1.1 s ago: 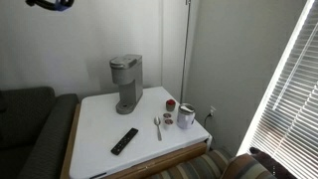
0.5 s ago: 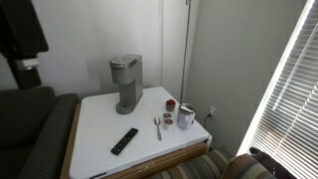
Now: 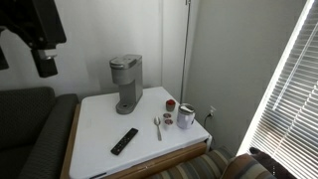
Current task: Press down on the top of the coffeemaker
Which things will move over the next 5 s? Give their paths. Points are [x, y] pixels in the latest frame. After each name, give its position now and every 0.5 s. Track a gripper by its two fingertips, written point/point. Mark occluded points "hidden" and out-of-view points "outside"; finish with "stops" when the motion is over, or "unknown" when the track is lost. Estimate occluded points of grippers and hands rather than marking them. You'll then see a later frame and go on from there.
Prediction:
black two-finger gripper: [2, 69]/[49, 76] [36, 34]/[81, 29] [48, 25]/[89, 20] [63, 19]/[98, 15] [83, 17]/[110, 14] [90, 22]/[113, 21] [101, 32]/[113, 32] [115, 43]/[117, 43] [116, 47]/[118, 47] [117, 51]/[119, 51] [118, 55]/[120, 55]

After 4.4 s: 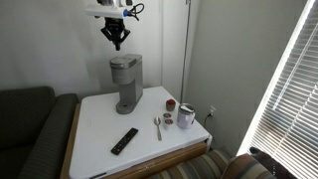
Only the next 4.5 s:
black two-finger gripper: [117, 50]/[119, 50] [118, 54]/[120, 54] [119, 58]/[120, 58] [119, 58]/[120, 58] [119, 59]/[121, 59] [117, 52]/[119, 52] [116, 52]/[118, 52] [115, 52]/[120, 52] [106, 51]/[120, 54] [96, 52]/[117, 56]

